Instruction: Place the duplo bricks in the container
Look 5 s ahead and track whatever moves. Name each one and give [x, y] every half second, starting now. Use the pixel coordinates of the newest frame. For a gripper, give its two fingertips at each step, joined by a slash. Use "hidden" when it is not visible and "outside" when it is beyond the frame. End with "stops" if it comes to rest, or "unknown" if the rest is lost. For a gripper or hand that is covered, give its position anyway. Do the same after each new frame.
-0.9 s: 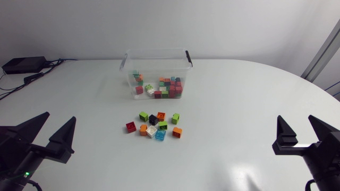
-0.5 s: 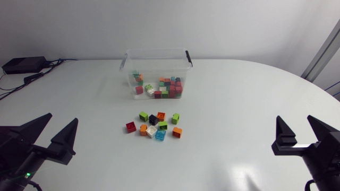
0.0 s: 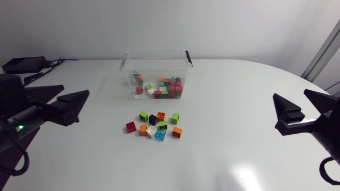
red duplo brick: [131, 127] [131, 127] [131, 127] [131, 127] [131, 127] [131, 129] [133, 102] [135, 56] [140, 67] [144, 84] [146, 85]
orange duplo brick: [177, 133] [177, 133] [177, 133] [177, 133] [177, 133] [176, 133] [179, 104] [176, 57] [171, 69] [169, 85] [169, 86]
robot's left gripper: [66, 90]/[92, 95] [98, 96]/[120, 105] [116, 108]/[128, 124] [124, 119]/[129, 134] [129, 129]/[131, 137] [129, 131]/[130, 137] [130, 109]/[131, 115] [135, 55]/[139, 59] [136, 48]/[141, 51] [125, 46]/[139, 56] [133, 97]/[136, 120]
robot's right gripper: [268, 98]/[300, 94] [242, 94]/[269, 88] [221, 114]/[240, 100] [199, 135]/[211, 117] [187, 144]/[195, 127] [175, 140]/[178, 134] [179, 114]/[182, 110] [174, 61]/[178, 58] [165, 54]/[169, 52] [169, 59]/[184, 50] [183, 94]/[195, 78]

